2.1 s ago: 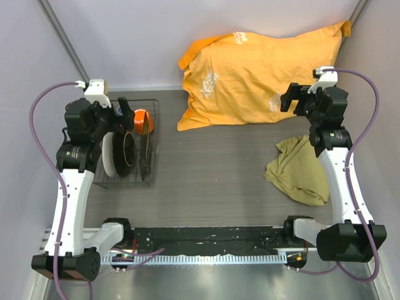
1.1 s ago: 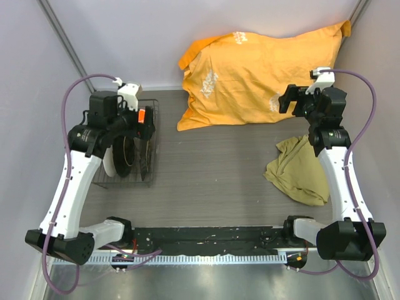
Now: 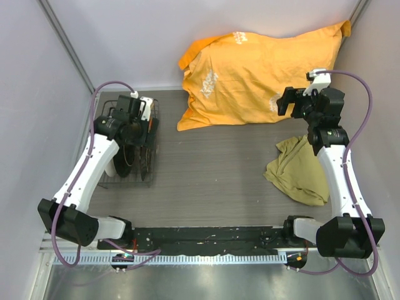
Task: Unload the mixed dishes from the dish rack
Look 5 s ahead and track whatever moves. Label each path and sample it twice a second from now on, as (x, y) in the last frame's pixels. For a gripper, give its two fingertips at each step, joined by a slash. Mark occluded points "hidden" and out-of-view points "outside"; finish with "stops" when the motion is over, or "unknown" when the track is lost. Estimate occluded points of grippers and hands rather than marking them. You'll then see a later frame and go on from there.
square floral plate: (146, 147) (146, 147) (146, 147) (146, 147) (146, 147) (144, 146) (143, 145) (141, 139) (140, 126) (148, 111) (173, 112)
robot's left gripper: (135, 140)/(153, 144) (135, 140)/(151, 144) (139, 143)/(150, 146) (145, 144)/(150, 145) (144, 144)/(150, 145) (145, 142)/(150, 143) (144, 141)/(148, 142) (144, 137)/(147, 138) (142, 131)/(145, 131) (141, 113)/(144, 113) (166, 113)/(169, 115)

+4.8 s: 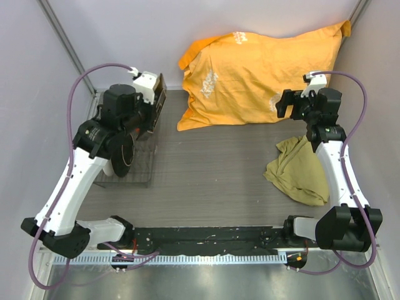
square floral plate: (156, 105) (191, 118) (218, 136) (236, 152) (244, 159) (245, 159) (245, 160) (244, 162) (243, 163) (242, 166) (242, 167)
robot's left gripper: (153, 112)/(157, 113) (186, 121)/(188, 124) (219, 146)/(219, 149) (236, 165)/(236, 168) (239, 169)/(239, 171) (244, 168)/(243, 170) (243, 169)/(242, 171) (244, 165)/(242, 172) (240, 166)/(239, 176) (241, 167)/(240, 180) (240, 169)/(238, 184)
robot's right gripper: (278, 104)/(301, 102) (284, 102)/(307, 102) (292, 100)/(317, 101) (297, 102)/(321, 104) (295, 103)/(319, 105) stops

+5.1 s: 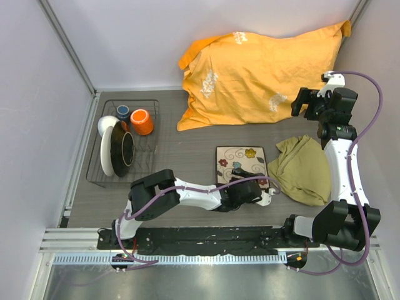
robot's left gripper: (240, 170)/(239, 184) (240, 173)/(238, 190) (241, 166)/(243, 185) (239, 149)/(245, 168) (173, 101)/(196, 115) (119, 115)/(146, 121) (103, 131)/(130, 133) (106, 140)/(130, 141) (114, 143)/(132, 144) (115, 143)/(129, 143) (117, 142)/(126, 142)
robot's right gripper: (293, 104)/(317, 105) (293, 104)/(317, 105) (292, 104)/(316, 106) (292, 104)/(316, 106) (290, 105)/(313, 106) (285, 108)/(306, 109) (281, 108)/(302, 109) stops

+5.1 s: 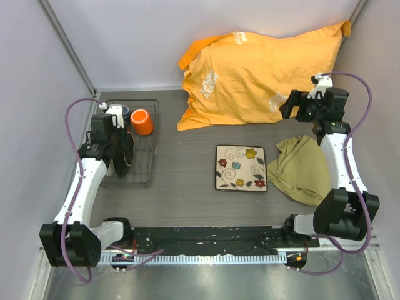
round dark-rimmed plate: (123, 149) (123, 149) (123, 149) (123, 150) (122, 149) (120, 144) (118, 141) (118, 137) (119, 135) (119, 126) (140, 118)
robot's left gripper: (117, 142)/(126, 142) (116, 142)/(125, 142) (118, 142)/(125, 141) (119, 142)/(126, 142) (118, 141)/(124, 141) (116, 135)/(122, 135) (118, 132)/(122, 132) (119, 128)/(122, 128) (122, 126)/(124, 126) (120, 118)/(123, 118) (144, 113)/(147, 113)

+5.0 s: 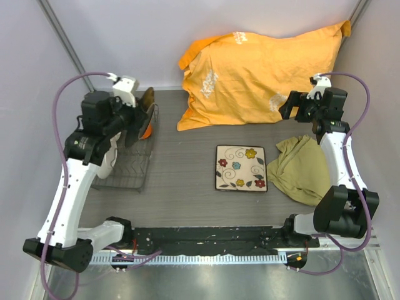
round dark-rimmed plate: (139, 118) (184, 122) (220, 139) (236, 160) (236, 166) (238, 168) stops
robot's left gripper: (144, 113)/(147, 114) (195, 127)/(197, 129) (229, 149)/(230, 151) (243, 171)/(243, 173) (244, 177)/(244, 180) (246, 180)/(246, 182) (248, 178)/(248, 185) (249, 178)/(249, 189) (248, 183)/(248, 196) stops

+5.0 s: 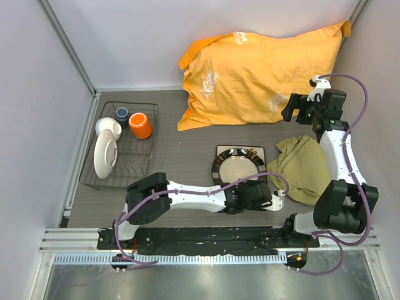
robot's left gripper: (247, 182)/(248, 196) (249, 180)/(249, 194) (249, 180)/(249, 193) (248, 180)/(249, 194) (248, 178)/(249, 195) (250, 179)/(250, 198) (248, 176)/(249, 194) (249, 173)/(250, 191) (249, 167)/(252, 185) (210, 117)/(227, 135) (130, 106)/(153, 111)

